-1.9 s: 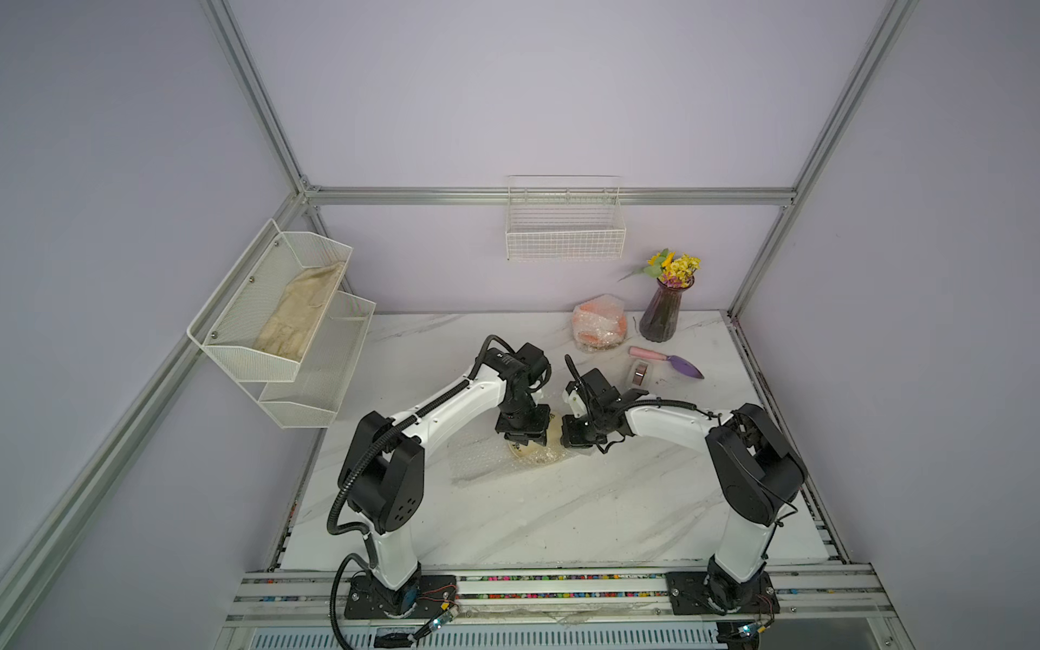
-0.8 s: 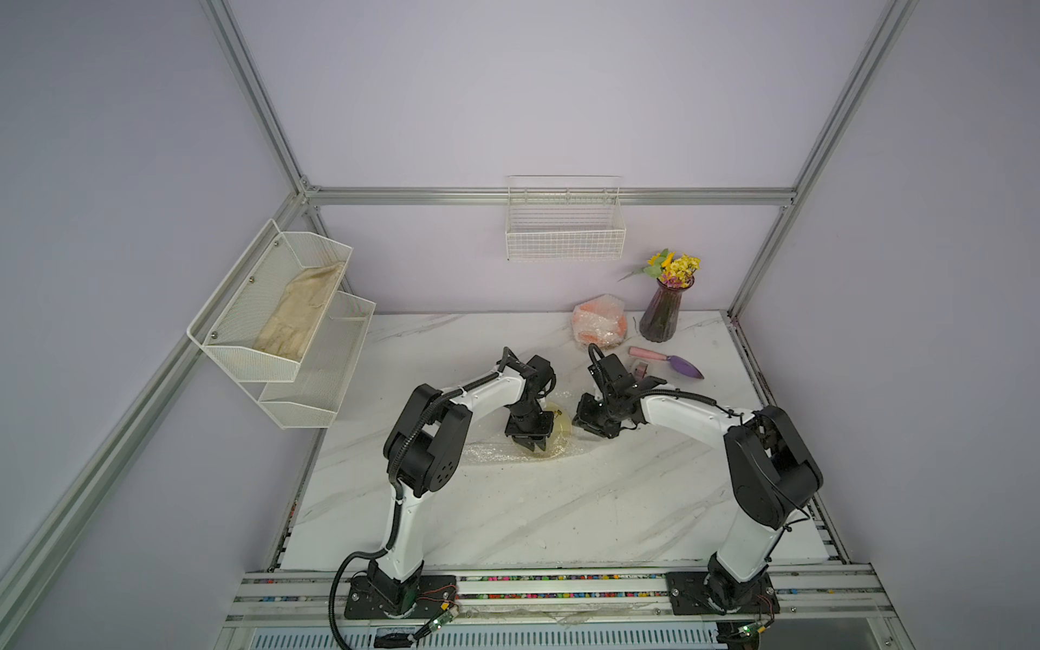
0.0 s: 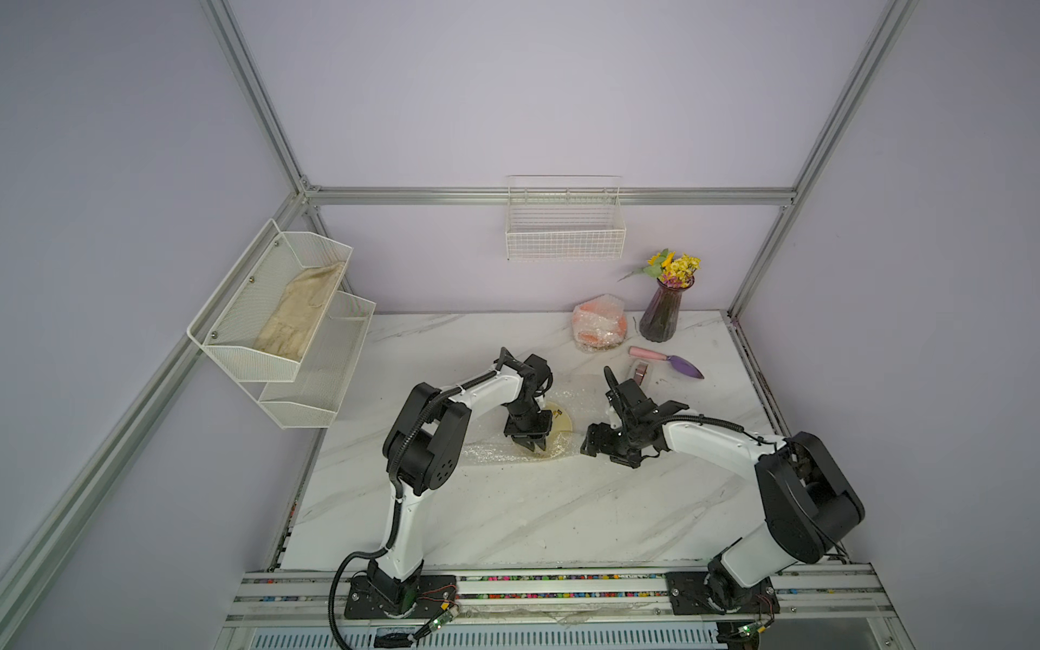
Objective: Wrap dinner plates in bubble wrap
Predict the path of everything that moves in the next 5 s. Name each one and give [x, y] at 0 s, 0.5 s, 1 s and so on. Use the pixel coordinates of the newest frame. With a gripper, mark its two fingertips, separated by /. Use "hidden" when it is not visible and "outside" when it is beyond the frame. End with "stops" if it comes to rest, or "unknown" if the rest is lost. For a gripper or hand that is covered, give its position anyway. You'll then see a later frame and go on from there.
robot's left gripper: [537, 448]/[545, 448] [537, 449]/[545, 449] [537, 449]/[545, 449] [539, 450]/[545, 450] [539, 450]/[542, 450] [531, 432]/[533, 432] [548, 437]/[550, 436] [544, 443]/[545, 442] [544, 445]/[545, 445] [538, 447]/[539, 447] [532, 447]/[532, 447]
robot's right gripper: [582, 450]/[610, 458] [606, 425]/[608, 426] [606, 430]/[623, 441] [605, 436]/[605, 436] [539, 437]/[539, 437] [534, 448]/[534, 448] [535, 450]/[535, 450] [563, 397]/[575, 406] [550, 381]/[560, 389] [572, 392]/[572, 392] [554, 430]/[554, 430]

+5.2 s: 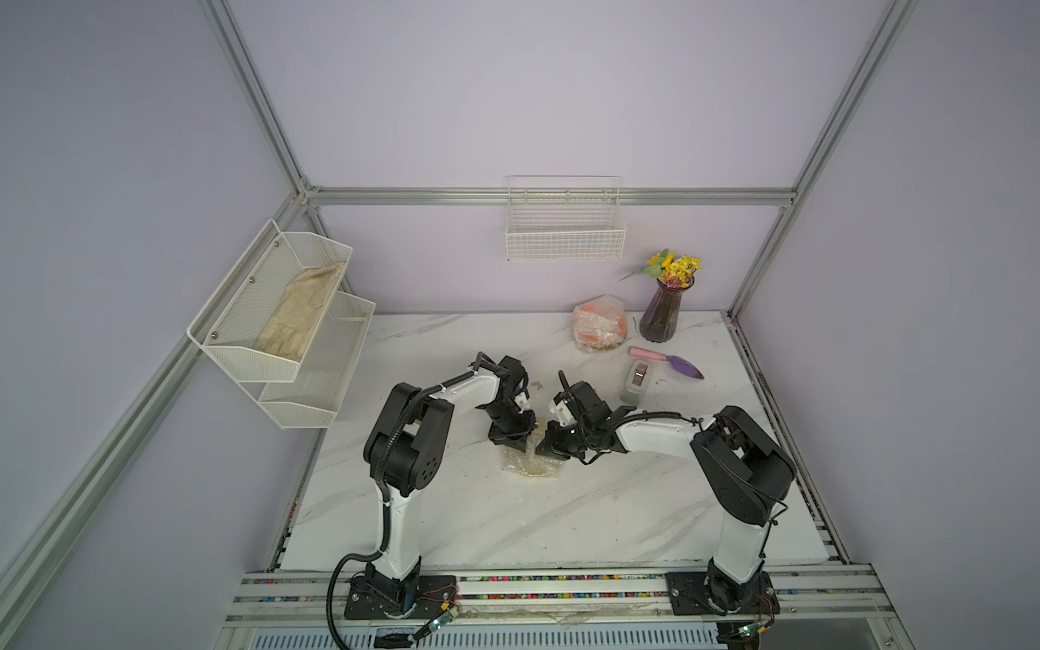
robot's left gripper: [528, 449]/[529, 449] [513, 432]/[520, 431] [534, 443]/[539, 441] [521, 455]/[523, 454] [520, 455]/[522, 455] [520, 455]/[522, 455] [521, 455]/[521, 455] [521, 453]/[521, 453] [514, 428]/[517, 428] [532, 405]/[541, 401] [491, 446]/[496, 444]
robot's right gripper: [536, 452]/[536, 452] [531, 453]/[531, 453] [532, 453]/[532, 453] [528, 443]/[538, 448] [582, 385]/[593, 396] [584, 391]/[584, 391] [548, 399]/[548, 399] [521, 462]/[521, 462] stops

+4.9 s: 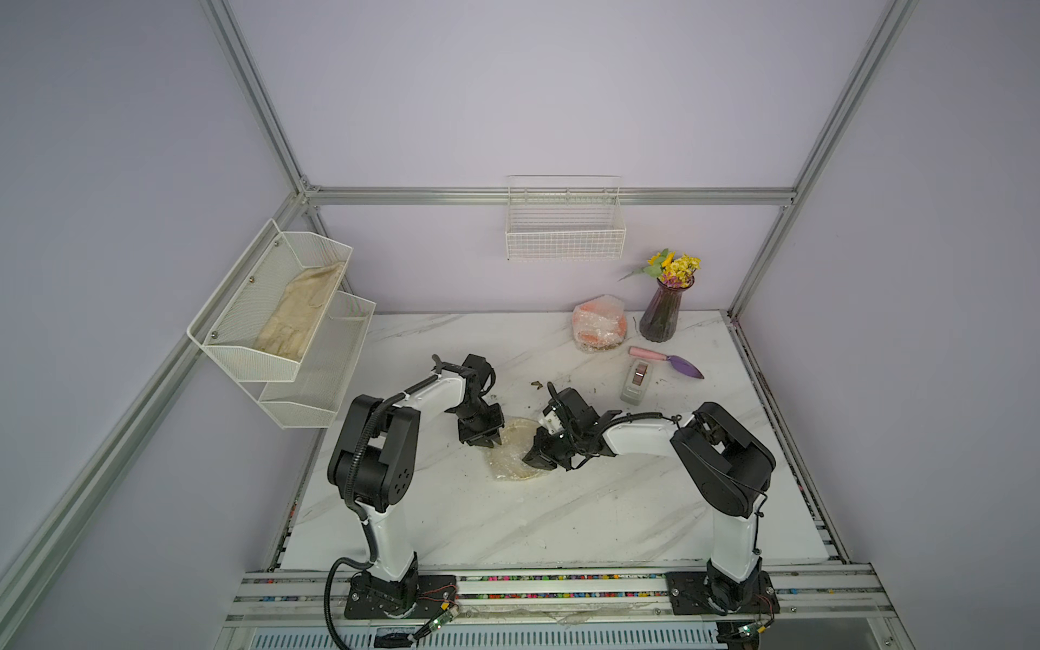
robot's left gripper: [494, 444]/[500, 442] [503, 412]/[510, 409] [519, 459]/[521, 459] [520, 457]/[520, 457] [455, 428]/[479, 419] [461, 420]/[466, 419] [511, 381]/[511, 381] [528, 421]/[528, 421] [523, 426]/[523, 426] [513, 454]/[513, 454] [513, 453]/[513, 453]
robot's right gripper: [526, 465]/[526, 465] [526, 465]/[526, 465] [526, 464]/[530, 466] [526, 457]/[526, 457] [528, 459]/[528, 459] [529, 459]/[529, 459] [513, 448]/[513, 448] [512, 444]/[512, 444] [512, 443]/[512, 443] [513, 441]/[513, 441] [519, 414]/[519, 414]

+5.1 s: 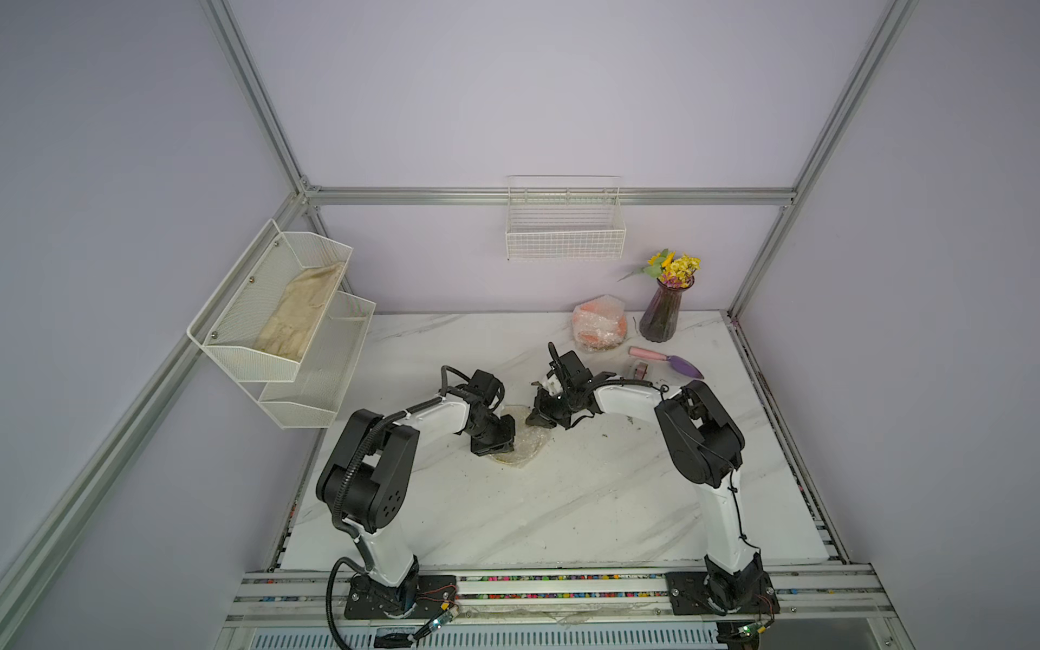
cream dinner plate: [515, 434] [514, 437] [512, 439] [512, 443] [511, 444] [508, 445] [507, 450] [506, 454] [511, 459] [525, 465] [528, 460]
clear bubble wrap sheet: [515, 434] [512, 434] [512, 438] [512, 442] [511, 442] [508, 444] [507, 450] [506, 455] [511, 461] [525, 466] [528, 460]
robot's left gripper: [510, 451]/[510, 451] [504, 439]/[504, 439] [521, 463]/[521, 463] [521, 464]/[521, 464] [513, 459]/[516, 458] [521, 394]/[532, 391] [513, 450]/[517, 450] [512, 451]/[515, 450] [513, 434]/[518, 433] [505, 455]/[507, 454] [531, 439]/[538, 438]
robot's right gripper: [528, 424]/[528, 424] [528, 448]/[528, 448] [528, 449]/[528, 449] [536, 436]/[536, 436] [526, 445]/[526, 445] [527, 446]/[527, 446] [530, 443]/[530, 443] [510, 457]/[510, 457] [521, 481]/[521, 481] [544, 463]/[544, 463] [547, 456]/[547, 456]

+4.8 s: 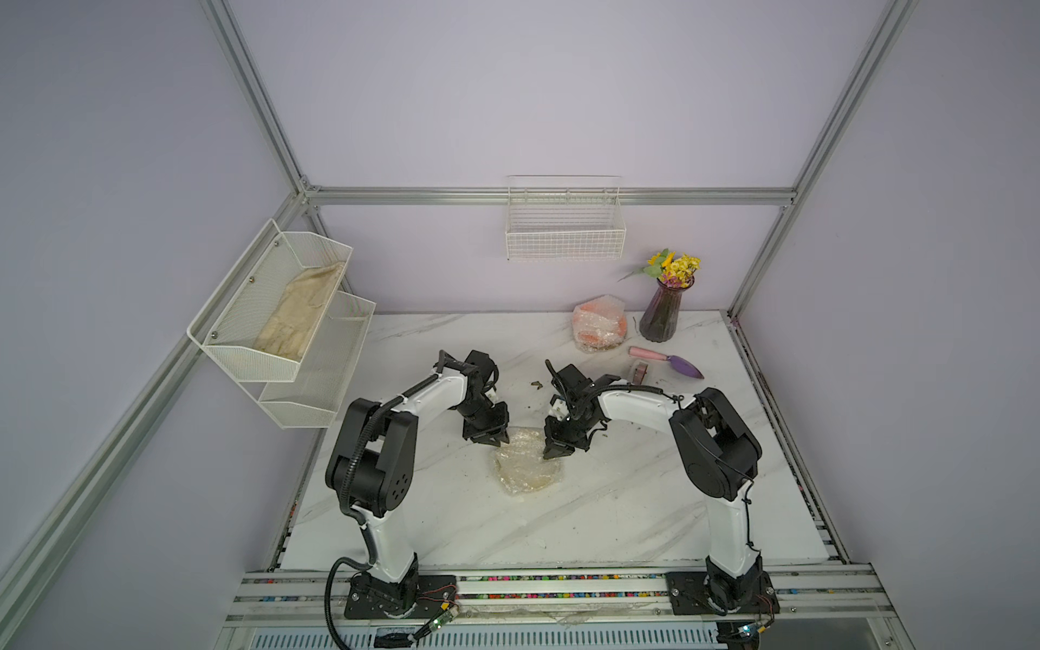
robot's left gripper: [504, 444]/[510, 442] [537, 476]/[541, 475] [522, 478]/[525, 477] [513, 468]/[518, 466] [537, 429]/[542, 428] [527, 450]/[529, 449] stops
robot's right gripper: [546, 456]/[546, 456] [547, 456]/[547, 456] [544, 459]/[544, 459] [544, 463]/[544, 463] [544, 463]/[544, 463] [542, 458]/[547, 460] [616, 382]/[621, 388] [639, 374]/[643, 382] [634, 380]/[637, 387] stops

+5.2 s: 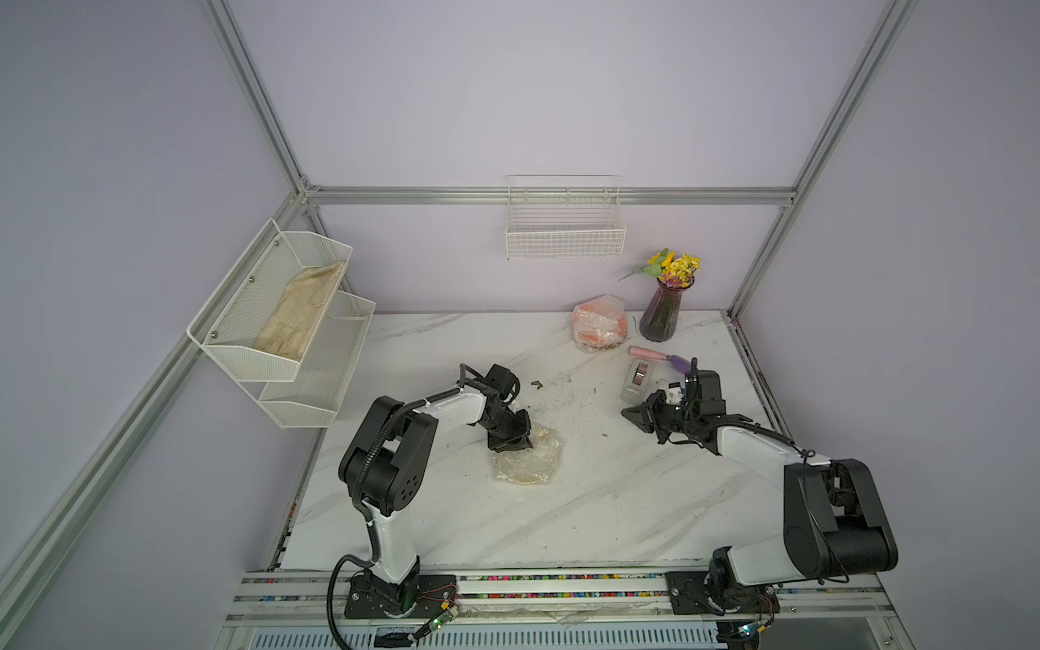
robot's right gripper: [622, 412]/[622, 412] [618, 440]/[618, 440] [614, 446]/[618, 454] [633, 395]/[638, 406] [628, 396]/[632, 404] [628, 399]/[628, 399] [634, 415]/[634, 415] [613, 401]/[613, 401] [560, 466]/[560, 466] [527, 490]/[527, 490] [528, 450]/[528, 450]

